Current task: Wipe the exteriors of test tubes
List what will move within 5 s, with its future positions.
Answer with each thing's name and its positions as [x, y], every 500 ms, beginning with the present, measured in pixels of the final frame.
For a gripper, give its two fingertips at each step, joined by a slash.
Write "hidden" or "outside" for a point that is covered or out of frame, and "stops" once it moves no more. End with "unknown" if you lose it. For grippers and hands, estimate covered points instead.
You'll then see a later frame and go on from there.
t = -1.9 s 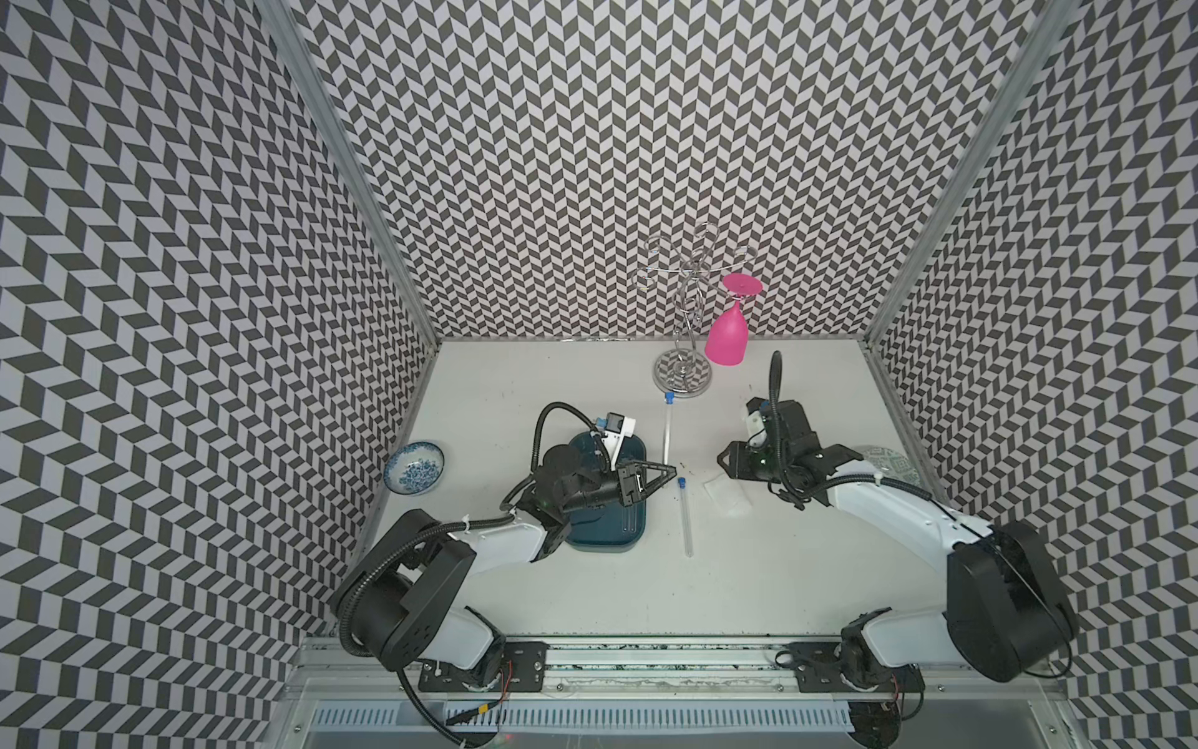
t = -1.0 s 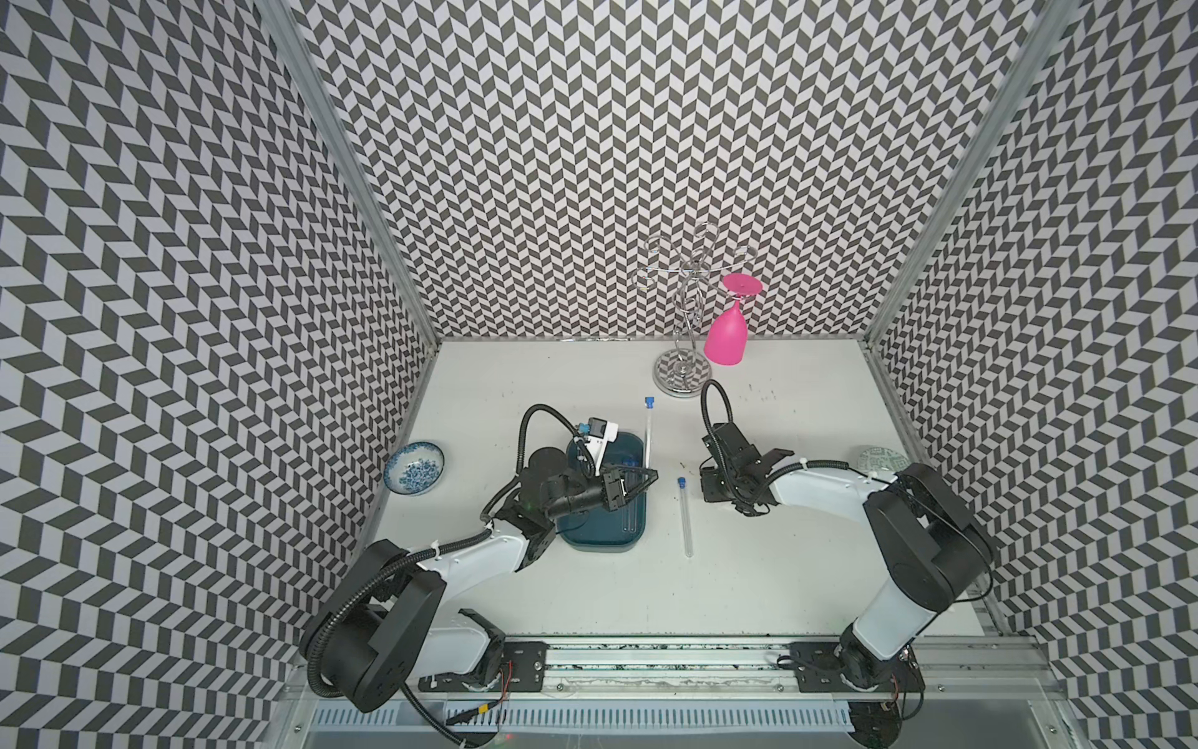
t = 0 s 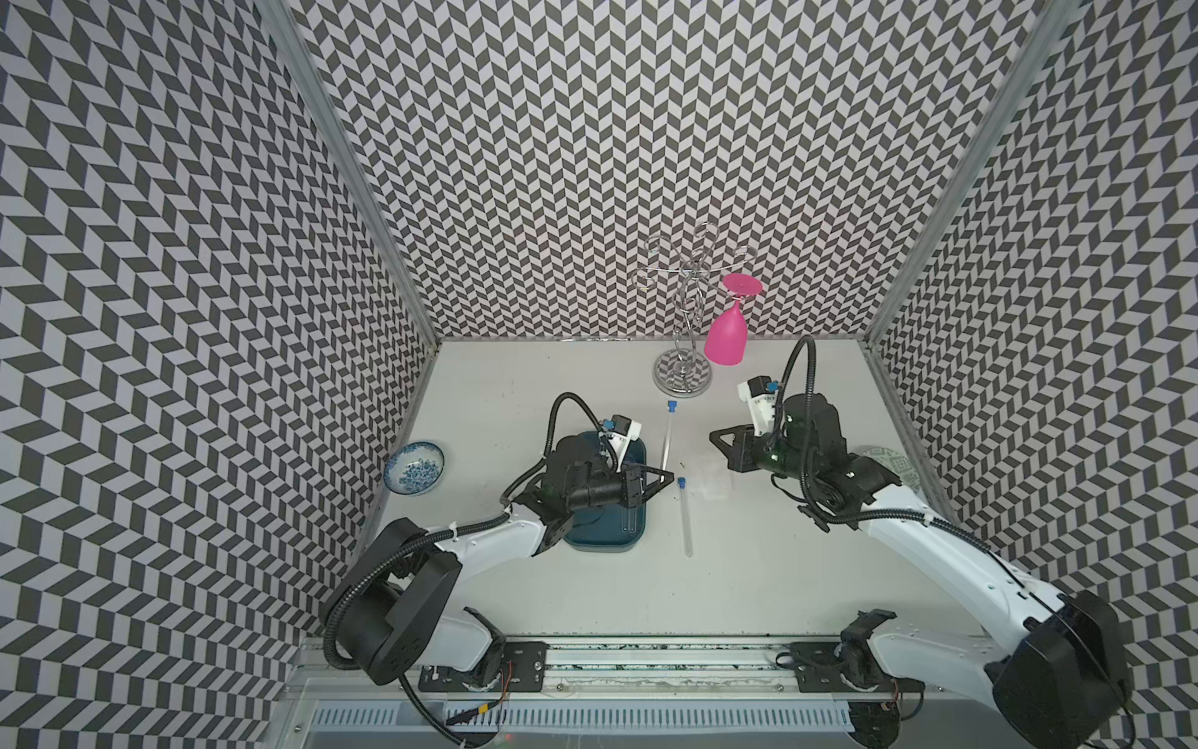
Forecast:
blue-capped test tube: [668, 442] [663, 442] [661, 446] [659, 449] [664, 449] [681, 447] [695, 452] stops
white wipe: [708, 485] [708, 485] [708, 481] [706, 481] [697, 445] [694, 442] [678, 435] [683, 444] [689, 445] stops
robot's left gripper: [670, 476]/[672, 477] [666, 478]/[668, 478] [664, 483]/[666, 484] [663, 485]/[665, 486] [666, 484]/[668, 484] [683, 482]/[685, 483] [698, 488]/[700, 489] stops
robot's right gripper: [711, 436]/[713, 435] [707, 470]/[719, 470] [695, 458]/[707, 457] [702, 460]/[704, 460] [715, 427]/[716, 427] [705, 421]/[705, 422] [684, 419]/[685, 420] [673, 418]/[678, 420] [675, 417]/[687, 419] [670, 420]/[683, 421] [683, 395]/[698, 395]

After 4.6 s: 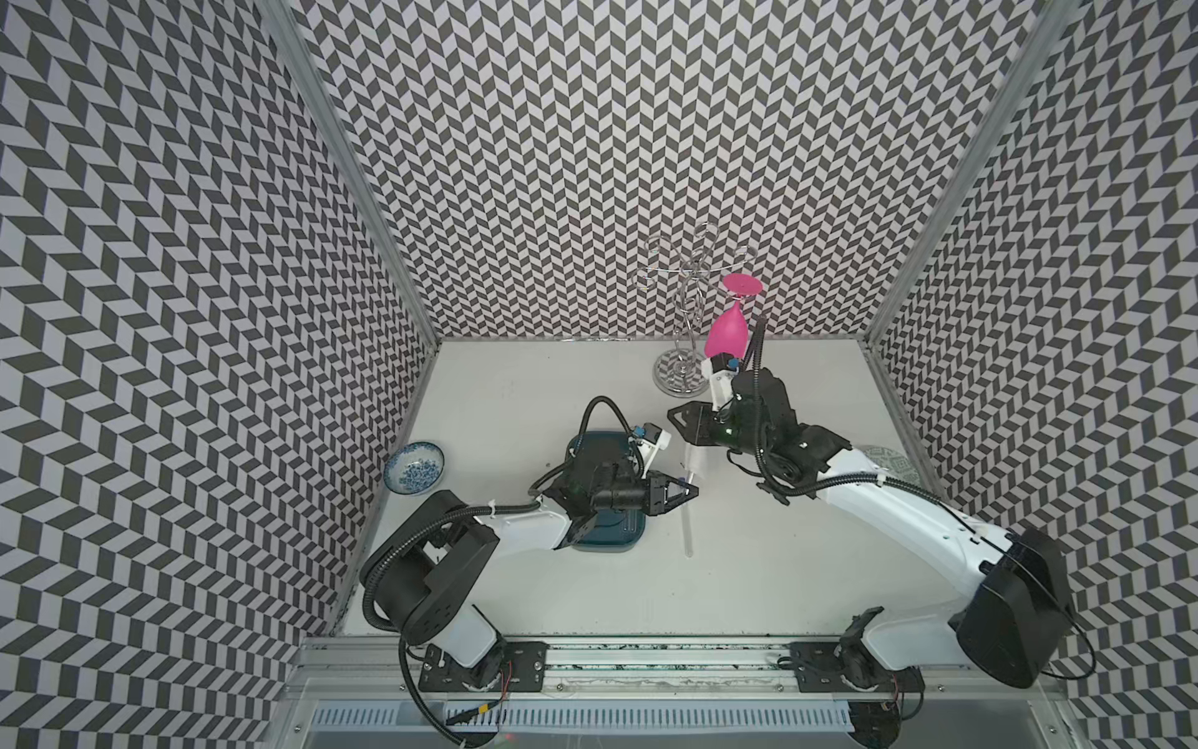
blue-capped test tube: [696, 455] [692, 453] [689, 450] [685, 449] [679, 452] [670, 445] [666, 440] [664, 447] [659, 450] [654, 443] [657, 456]
white wipe: [696, 446] [691, 450] [685, 453] [681, 431] [674, 452] [662, 448] [658, 426] [656, 424] [651, 443] [643, 425] [651, 460]
robot's left gripper: [696, 492]/[698, 492] [691, 486]/[693, 487] [688, 484]/[690, 485] [686, 485]/[688, 486] [681, 489]/[683, 490] [676, 483]/[678, 484] [671, 470]/[673, 470] [673, 475]/[675, 475] [670, 488]/[672, 488] [666, 474]/[668, 474] [669, 487]/[671, 487]
robot's right gripper: [668, 413]/[681, 414] [682, 408]/[697, 408] [678, 456]/[692, 457] [678, 435]/[684, 436] [674, 438]/[680, 439] [666, 464]/[671, 464] [658, 425]/[662, 424] [659, 418]/[664, 417] [653, 468]/[656, 467] [640, 424]/[644, 424] [644, 468]/[648, 467]

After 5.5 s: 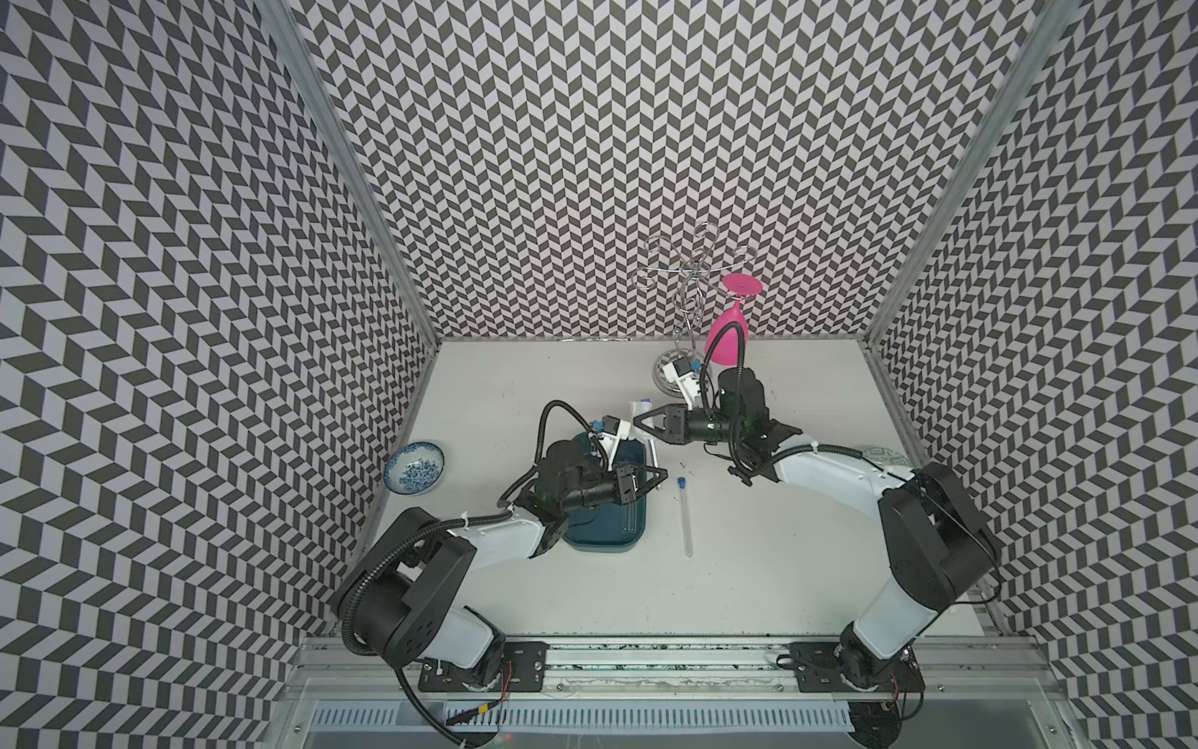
blue-capped test tube: [651, 444] [655, 453] [657, 458] [655, 455] [663, 462] [665, 456] [671, 462] [675, 468] [672, 474] stops
white wipe: [640, 416] [647, 446] [650, 456] [646, 435] [656, 463] [660, 462] [666, 473] [666, 481] [665, 489] [665, 479] [661, 470]
robot's left gripper: [665, 475]/[667, 475] [671, 489]/[673, 490] [664, 479]/[666, 479] [665, 478]/[667, 478] [672, 495]/[674, 495] [667, 486]/[671, 487] [647, 445]/[655, 448] [663, 442]/[671, 445] stops
robot's right gripper: [636, 418]/[639, 418] [643, 441]/[646, 441] [636, 452]/[640, 451] [635, 428]/[638, 428] [651, 476]/[654, 475] [653, 469]/[656, 468] [658, 476]/[661, 475] [662, 485]/[665, 484] [660, 491]/[663, 490] [660, 481]/[665, 479] [656, 461]/[662, 460]

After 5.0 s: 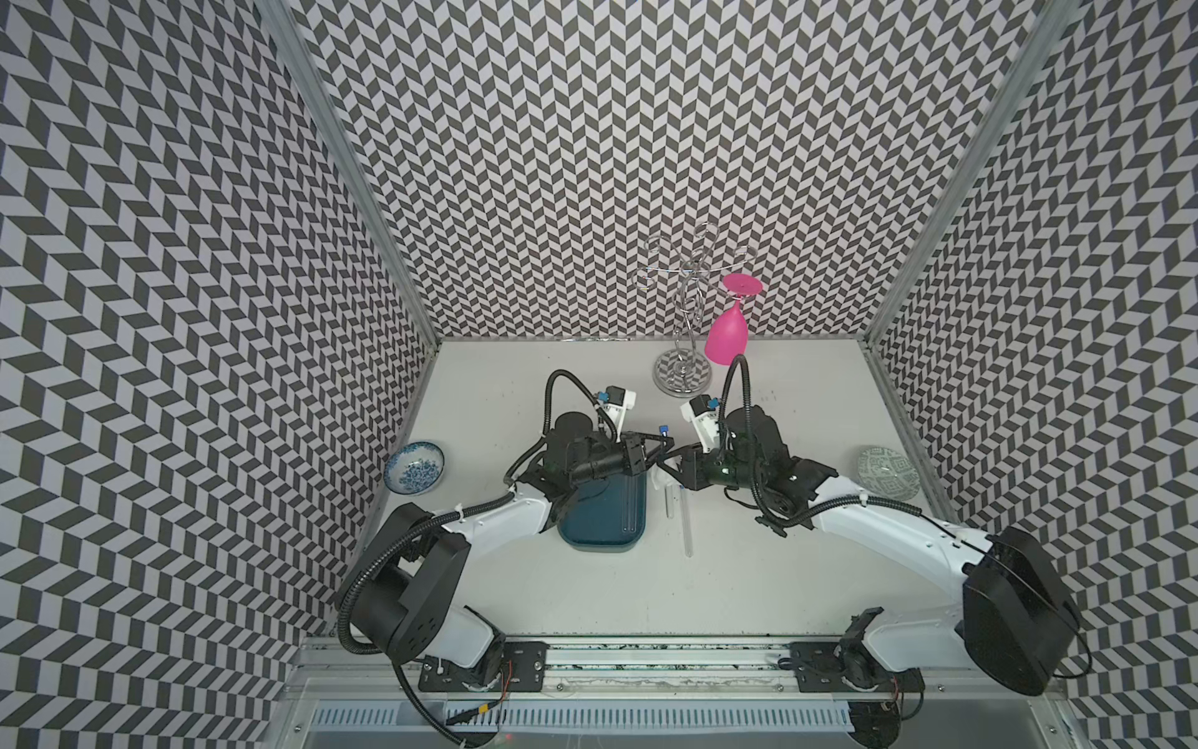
white wipe: [661, 470] [661, 503] [656, 480] [657, 469] [657, 476] [657, 486] [654, 480] [651, 471] [654, 485] [649, 474] [654, 500]
robot's right gripper: [656, 461]/[662, 460] [656, 509]/[662, 507] [647, 483]/[653, 481] [646, 474]/[654, 470] [648, 458]/[655, 455] [647, 469]/[653, 467] [649, 482]/[654, 480] [639, 456]/[645, 453] [650, 489]/[655, 487] [635, 456]/[640, 454] [649, 500]/[653, 497]

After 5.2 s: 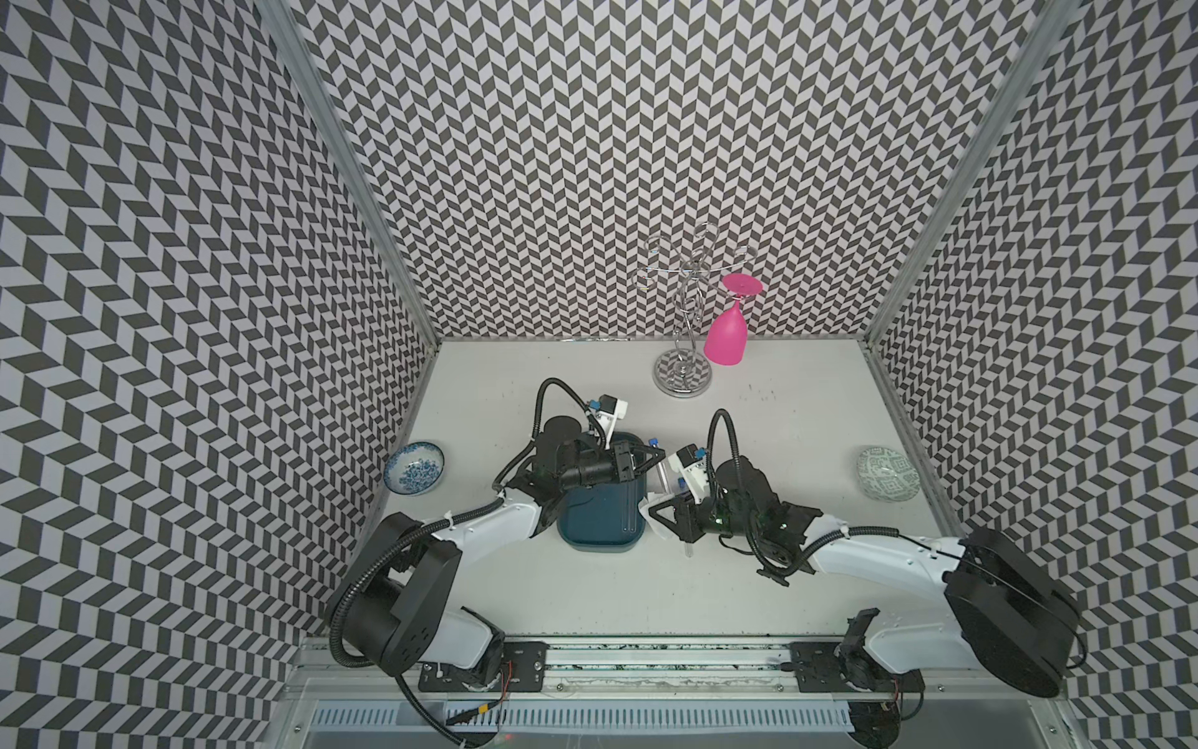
blue-capped test tube: [665, 479] [642, 462] [623, 465] [612, 480] [608, 488] stops
white wipe: [655, 509] [670, 529] [695, 513] [718, 491] stops
robot's left gripper: [660, 452]/[662, 452] [638, 430]/[641, 429] [611, 428]/[615, 427] [609, 458]/[613, 458] [614, 463]/[620, 462] [618, 442]/[625, 441] [620, 415]/[627, 415] [614, 433]/[622, 434] [614, 457]/[622, 459] [618, 468]/[626, 470] [622, 470]/[630, 473]
robot's right gripper: [649, 513]/[654, 511] [665, 550]/[669, 548] [683, 508]/[688, 506] [713, 481]/[717, 481] [716, 491]/[721, 492] [711, 491]/[718, 492] [717, 480]/[739, 484] [723, 469]/[744, 470] [679, 498]/[695, 497] [675, 498]/[688, 497] [678, 492]/[687, 491]

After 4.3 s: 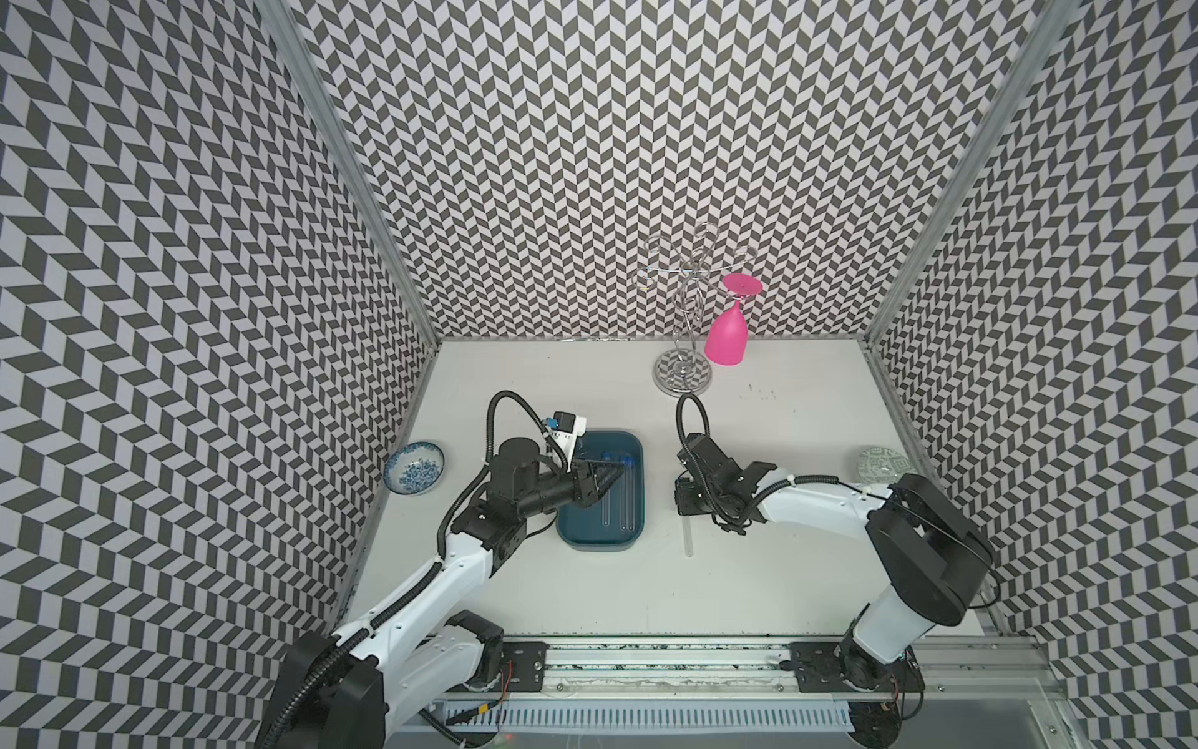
blue-capped test tube: [685, 517] [687, 517] [689, 517] [691, 517] [693, 488] [694, 459] [694, 446] [693, 447] [690, 448] [677, 439] [659, 434]
robot's left gripper: [616, 466]/[624, 468] [621, 470]/[629, 472] [621, 477]/[629, 479] [621, 480]/[628, 482] [632, 479]/[639, 482] [664, 489]/[671, 493] [690, 487]/[694, 489] [701, 487]/[702, 488] [699, 489]/[700, 489] [684, 479]/[685, 479] [664, 473]/[666, 474]
robot's right gripper: [676, 497]/[690, 496] [677, 493]/[687, 493] [679, 491]/[686, 491] [680, 492]/[686, 492] [676, 474]/[683, 474] [692, 428]/[698, 430] [696, 415]/[701, 417] [693, 415]/[697, 416] [688, 422]/[700, 425] [717, 421]/[737, 427] [708, 468]/[727, 471]

